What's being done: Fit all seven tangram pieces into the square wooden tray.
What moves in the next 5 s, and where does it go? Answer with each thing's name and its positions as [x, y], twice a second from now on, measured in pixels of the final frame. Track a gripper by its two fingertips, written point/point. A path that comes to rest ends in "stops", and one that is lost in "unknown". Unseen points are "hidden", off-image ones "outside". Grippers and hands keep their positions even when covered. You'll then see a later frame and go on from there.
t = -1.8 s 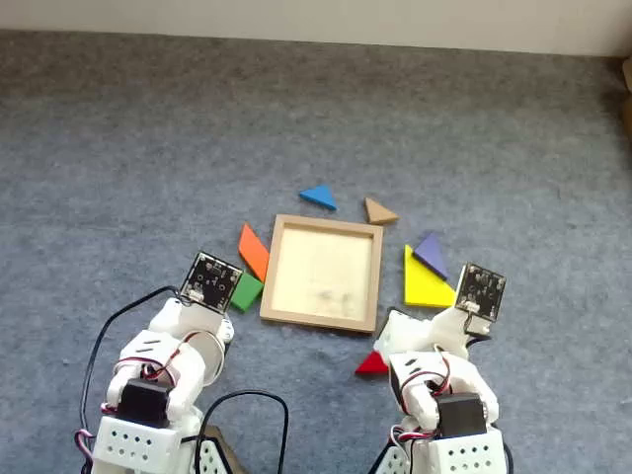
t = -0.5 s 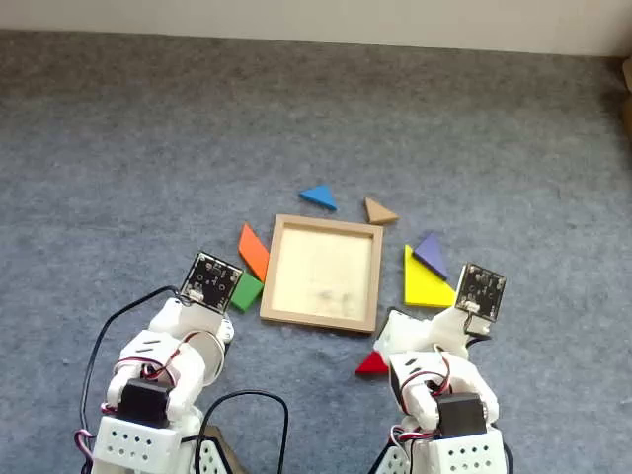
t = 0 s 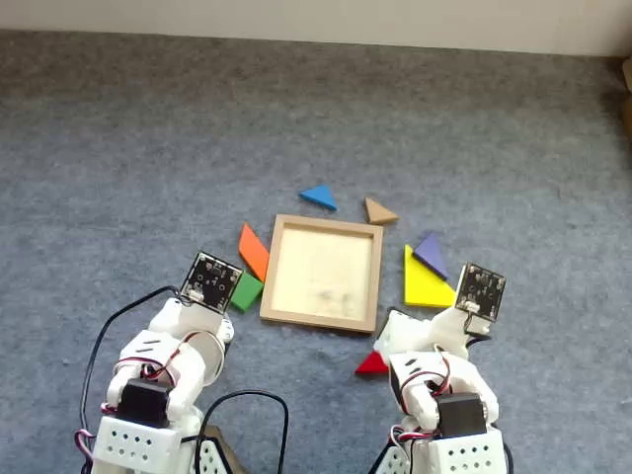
large yellow triangle: [425, 283] [425, 283] [425, 283] [425, 283] [425, 283] [431, 280] [437, 276] stops
right gripper: [391, 310]/[399, 312] [407, 303]/[415, 304] [423, 296]/[432, 296] [434, 283]/[443, 283] [426, 268]/[435, 267] [424, 261]/[434, 260] [441, 255]/[451, 254] [431, 255]/[444, 254] [416, 270]/[433, 270] stops

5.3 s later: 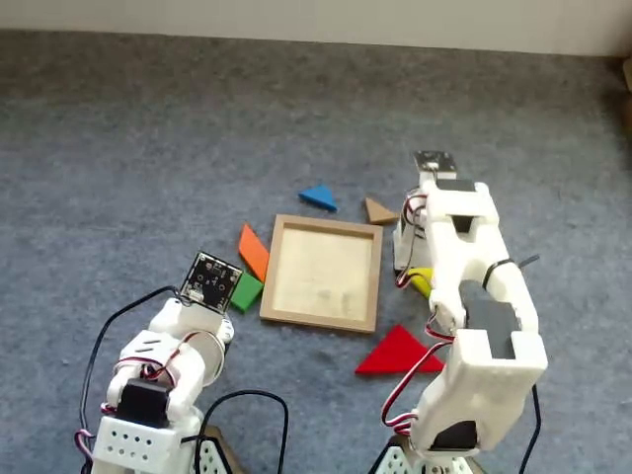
large yellow triangle: [437, 274] [410, 260] [366, 262] [353, 270] [359, 278] [360, 279] [359, 278] [362, 279] [359, 276] [359, 281] [358, 282]
right gripper: [420, 267]/[432, 267] [391, 255]/[403, 255] [345, 258]/[357, 258] [331, 266]/[343, 266] [337, 272]/[348, 272] [338, 274]/[350, 274] [338, 267]/[350, 265] [347, 275]/[358, 271] [339, 269]/[351, 265] [349, 255]/[361, 251] [372, 269]/[383, 266]

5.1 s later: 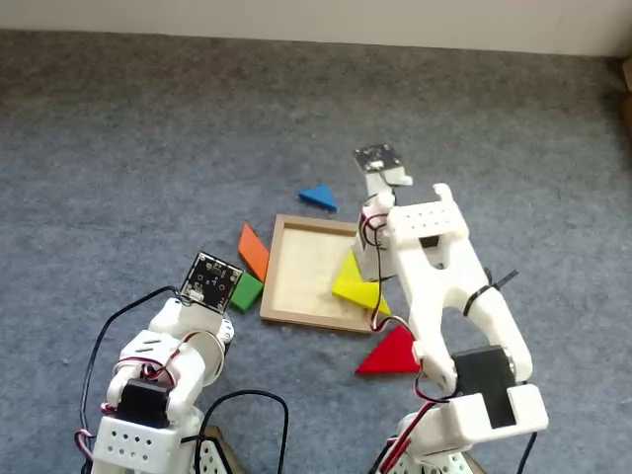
large yellow triangle: [357, 282] [342, 287] [330, 290] [326, 290] [329, 289] [347, 284] [359, 282] [359, 282] [359, 282] [356, 280] [349, 273]
large red triangle: [400, 355] [400, 355] [400, 355] [400, 355] [400, 355] [400, 355] [400, 355] [400, 355] [400, 355] [395, 349] [382, 334]
right gripper: [377, 274]/[388, 271] [364, 283]/[375, 280] [350, 285]/[361, 280] [336, 274]/[347, 269] [325, 267]/[335, 262] [343, 262]/[354, 258] [358, 259]/[369, 255] [372, 282]/[382, 278] [388, 338]/[397, 331] [393, 359]/[401, 351] [390, 347]/[397, 339]

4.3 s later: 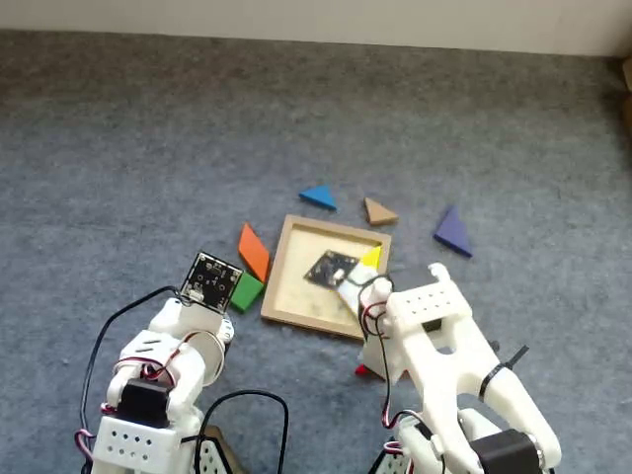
large yellow triangle: [359, 282] [352, 275] [345, 268] [338, 262] [336, 257] [333, 252] stops
large red triangle: [400, 355] [387, 340] [374, 325] [362, 312] [357, 306] [352, 300] [346, 288] [339, 266] [333, 244] [313, 240] [300, 246]
square wooden tray: [327, 276] [322, 265] [318, 254] [314, 244] [313, 239] [312, 235] stops
orange parallelogram: [254, 253] [247, 246] [241, 240] [235, 234] [231, 227] [227, 220] stops
green square: [243, 290] [238, 291] [232, 291] stops
small blue triangle: [320, 197] [323, 192] [326, 188] [330, 184] [333, 181] [337, 178] [340, 176] hidden hidden hidden [340, 176]
right gripper: [395, 364]/[403, 355] [391, 352]/[399, 344] [387, 340]/[395, 332] [383, 328]/[391, 320] [376, 318]/[385, 311] [369, 307]/[379, 301] [361, 290]/[371, 284] [352, 262]/[361, 256] [342, 234]/[352, 228] [319, 232]/[329, 225] [305, 239]/[312, 230]

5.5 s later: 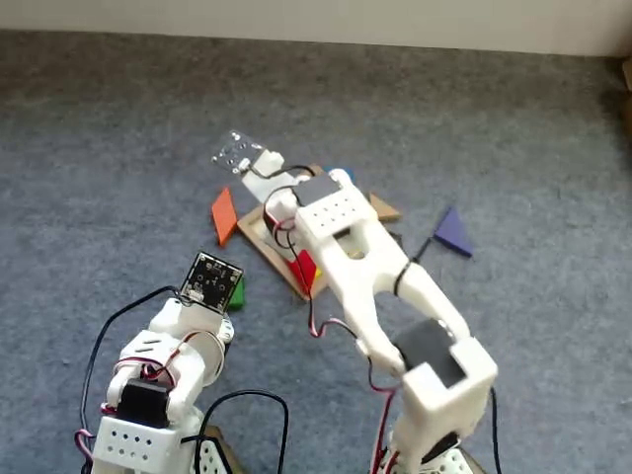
large red triangle: [304, 252] [307, 247] [296, 230] [294, 245] stops
right gripper: [307, 243]/[314, 234] [318, 261]/[325, 252] [306, 242]/[313, 233] [304, 257]/[311, 248] [328, 252]/[336, 244] [375, 234]/[384, 229] [425, 215]/[436, 213] [425, 199]/[436, 198] [389, 184]/[402, 182] [374, 198]/[389, 195] [373, 213]/[389, 209]

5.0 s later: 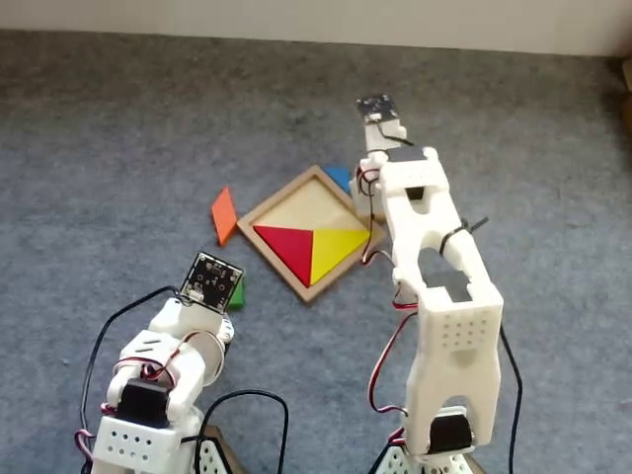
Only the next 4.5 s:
small tan triangle: [384, 211] [393, 225] [394, 226] [394, 226] [395, 229] [396, 232] [395, 233] [394, 233] [394, 233] [402, 238]
right gripper: [373, 213]/[389, 209] [381, 214]/[397, 209] [382, 218]/[396, 211] [382, 222]/[396, 213] [388, 231]/[402, 222] [395, 240]/[408, 231] [390, 236]/[404, 228] [383, 229]/[398, 222] [382, 230]/[398, 225] [391, 235]/[405, 228]

